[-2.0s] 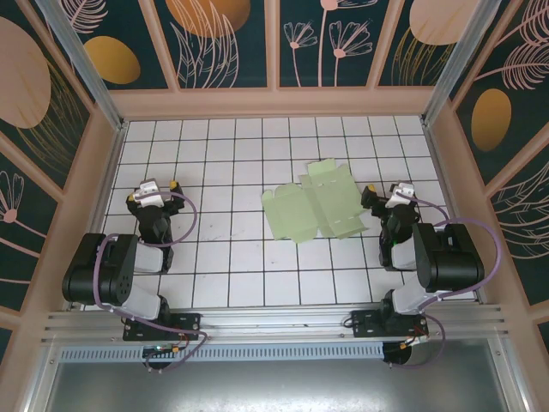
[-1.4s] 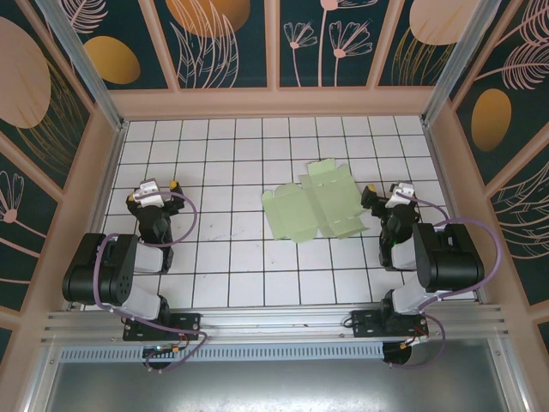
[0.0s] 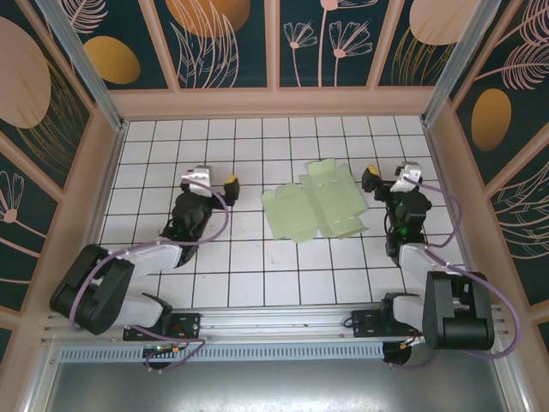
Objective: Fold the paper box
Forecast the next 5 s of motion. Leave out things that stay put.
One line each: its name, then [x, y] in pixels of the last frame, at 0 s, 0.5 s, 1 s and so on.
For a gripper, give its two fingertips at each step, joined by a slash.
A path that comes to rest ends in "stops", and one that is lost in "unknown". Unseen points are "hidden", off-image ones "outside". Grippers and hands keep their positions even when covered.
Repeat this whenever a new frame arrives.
light green paper box blank: [315, 203] [315, 203] [315, 203] [318, 200] [287, 197] [287, 197] [288, 195] [290, 191] [291, 188] [288, 191] [287, 191]
robot's left gripper: [202, 173]/[232, 176] [260, 178]/[285, 184] [278, 191]/[300, 192] [277, 197]/[299, 199] [249, 196]/[272, 196] [263, 196]/[281, 196] [260, 204]/[279, 204] [247, 201]/[269, 199] [235, 192]/[258, 187] [237, 192]/[260, 188] [241, 195]/[263, 190]
robot's right gripper: [372, 166]/[403, 169] [355, 179]/[382, 179] [357, 179]/[380, 187] [359, 172]/[381, 182] [345, 177]/[366, 184] [326, 177]/[338, 179] [323, 182]/[330, 182] [326, 180]/[326, 180] [324, 180]/[324, 180] [320, 181]/[325, 179] [312, 190]/[336, 189]

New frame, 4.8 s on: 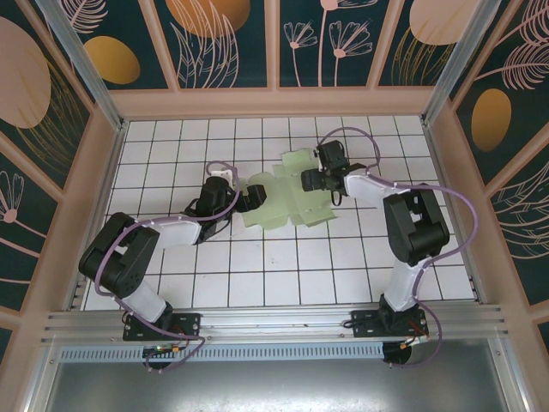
light green paper box blank: [287, 191] [287, 191] [287, 191] [287, 191] [283, 195] [279, 199] [275, 204] stops
robot's right gripper: [309, 180]/[333, 176] [322, 204]/[339, 205] [327, 200]/[337, 201] [323, 190]/[335, 192] [328, 195]/[328, 195] [326, 195]/[326, 195] [314, 196]/[329, 190] [302, 179]/[316, 175] [303, 188]/[305, 187] stops

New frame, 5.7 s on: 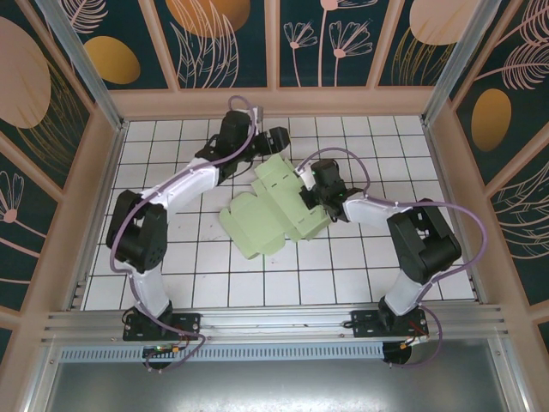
light green paper box blank: [275, 207] [274, 209] [273, 209] [275, 208] [276, 206] [277, 203] [278, 199] [279, 196] [275, 197] [280, 197] [280, 199]
robot's left gripper: [268, 140]/[286, 136] [288, 142]/[304, 143] [288, 163]/[301, 164] [289, 170]/[299, 170] [288, 175]/[298, 174] [292, 175]/[299, 173] [291, 177]/[303, 172] [294, 176]/[303, 170] [275, 178]/[295, 169] [246, 165]/[267, 157] [245, 174]/[253, 170]

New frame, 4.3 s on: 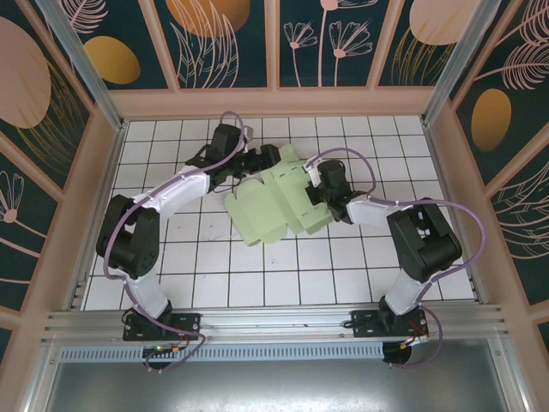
robot's left gripper: [257, 165]/[278, 157] [244, 168]/[255, 164] [247, 180]/[255, 177] [257, 185]/[264, 182] [257, 199]/[267, 196] [254, 200]/[266, 198] [240, 182]/[261, 178] [228, 175]/[250, 170] [228, 171]/[251, 167] [229, 170]/[252, 166] [236, 175]/[251, 171]
robot's right gripper: [314, 181]/[314, 181] [315, 181]/[315, 181] [313, 182]/[313, 182] [312, 183]/[312, 183] [310, 184]/[310, 184] [307, 185]/[307, 185] [311, 185]/[312, 185] [309, 190]/[324, 186] [314, 193]/[319, 191] [316, 194]/[316, 194] [317, 185]/[317, 185]

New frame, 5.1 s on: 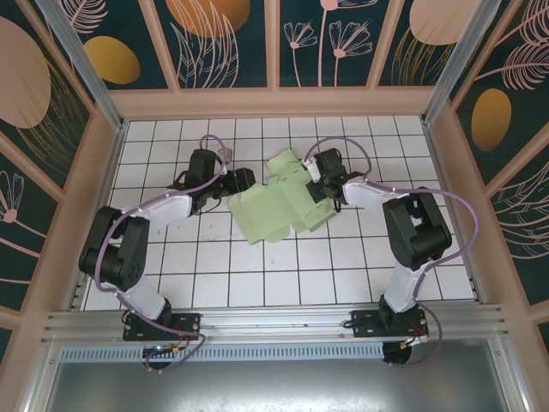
light green paper box blank: [282, 200] [282, 200] [284, 201] [286, 201] [287, 203] [287, 207] [288, 207] [288, 208] [287, 208] [287, 209] [285, 212]
robot's left gripper: [241, 182]/[253, 177] [247, 197]/[256, 192] [241, 196]/[258, 187] [215, 172]/[232, 160] [206, 163]/[224, 153] [216, 161]/[233, 155] [236, 163]/[252, 160] [237, 164]/[253, 161] [248, 171]/[260, 169] [257, 178]/[265, 180] [259, 181]/[266, 185]
robot's right gripper: [317, 185]/[317, 185] [315, 183]/[315, 183] [314, 182]/[314, 182] [314, 174]/[314, 174] [307, 178]/[307, 178] [306, 181]/[306, 181] [304, 179]/[304, 179] [304, 182]/[304, 182] stops

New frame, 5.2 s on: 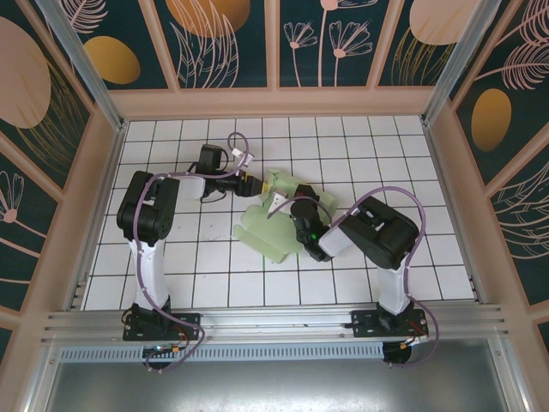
light green paper box blank: [284, 213] [281, 212] [279, 214] [273, 212] [268, 210] [268, 207] [269, 208] [271, 210] [274, 212] [281, 210] [297, 202]
robot's left gripper: [261, 183]/[267, 187] [263, 187]/[268, 190] [265, 183]/[270, 187] [264, 186]/[269, 191] [247, 166]/[263, 174] [234, 156]/[254, 163] [233, 157]/[254, 164] [233, 157]/[253, 164] [232, 159]/[252, 166] [217, 159]/[238, 160] [221, 169]/[240, 169]
robot's right gripper: [303, 184]/[303, 184] [299, 181]/[299, 181] [299, 183]/[299, 183] [298, 184]/[298, 184] [297, 181]/[297, 181] [299, 190]/[301, 189] [299, 192]/[304, 190] [301, 194]/[305, 192] [304, 194]/[304, 194] [306, 185]/[306, 185] [310, 169]/[310, 169]

